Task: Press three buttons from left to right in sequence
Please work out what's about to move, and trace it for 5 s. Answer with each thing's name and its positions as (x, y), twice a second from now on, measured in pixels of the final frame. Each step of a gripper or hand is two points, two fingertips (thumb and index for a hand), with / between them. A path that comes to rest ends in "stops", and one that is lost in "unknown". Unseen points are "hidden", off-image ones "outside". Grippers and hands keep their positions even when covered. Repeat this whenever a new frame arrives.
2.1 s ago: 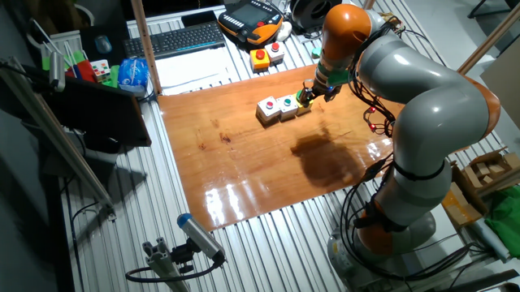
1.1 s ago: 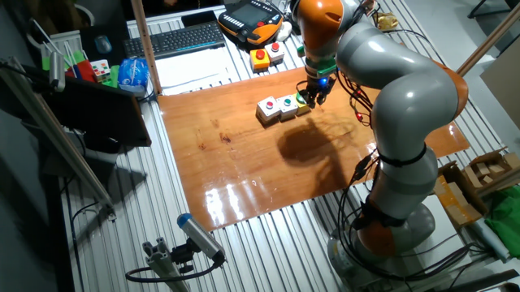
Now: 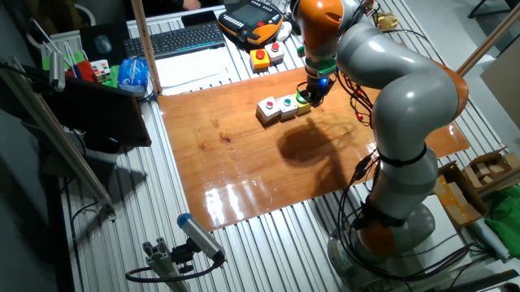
human hand: (198, 4)/(193, 9) (185, 2)/(181, 6) outside outside (185, 2)/(180, 6) (184, 2)/(179, 6) (178, 2)/(173, 6) (177, 7)/(171, 12) (170, 11)/(164, 15) stops

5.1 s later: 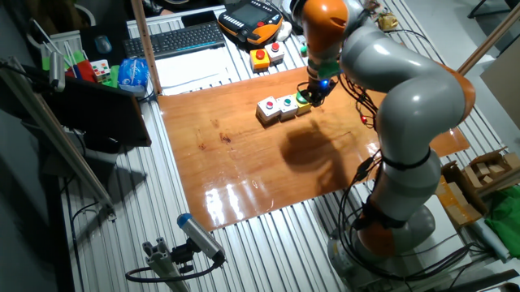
gripper: (315, 104)/(315, 104) (315, 101)/(315, 101) (310, 98)/(310, 98) (308, 97)/(308, 97) (308, 97)/(308, 97) (308, 97)/(308, 97) (309, 89)/(309, 89) (305, 94)/(305, 94) stops

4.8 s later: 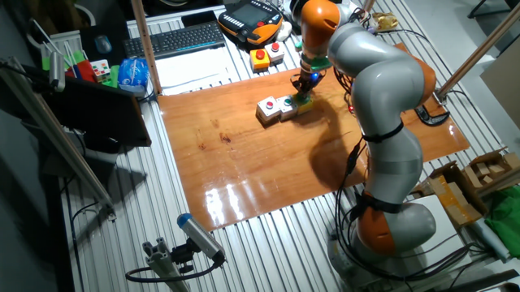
gripper: (302, 94)/(302, 94) (300, 92)/(300, 92) (291, 94)/(300, 93) (287, 97)/(299, 96) (287, 99)/(299, 97) stops

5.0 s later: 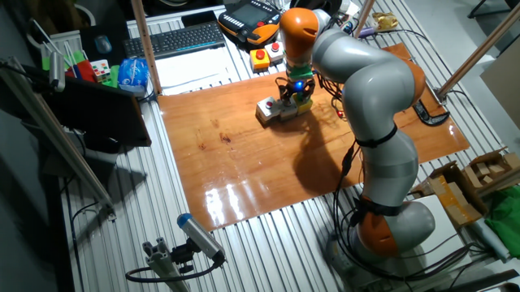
gripper: (287, 102)/(301, 100) (285, 98)/(300, 97) (283, 97)/(297, 96) (283, 97)/(297, 97) (283, 97)/(297, 97) (282, 97)/(299, 96) (278, 96)/(294, 94) (271, 100)/(287, 99) (269, 102)/(286, 101) stops

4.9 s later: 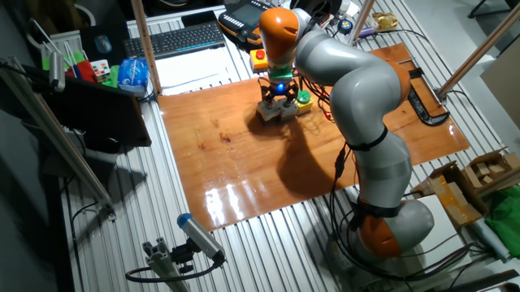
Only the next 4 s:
human hand: outside outside outside outside outside outside (167, 10)/(161, 15) (179, 5)/(174, 12) (201, 19)/(199, 26)
gripper: (270, 104)/(286, 103) (271, 104)/(287, 103) (269, 104)/(286, 103) (270, 104)/(286, 103) (269, 99)/(286, 98) (270, 100)/(285, 99) (275, 100)/(284, 98) (285, 98)/(285, 98) (288, 98)/(288, 98)

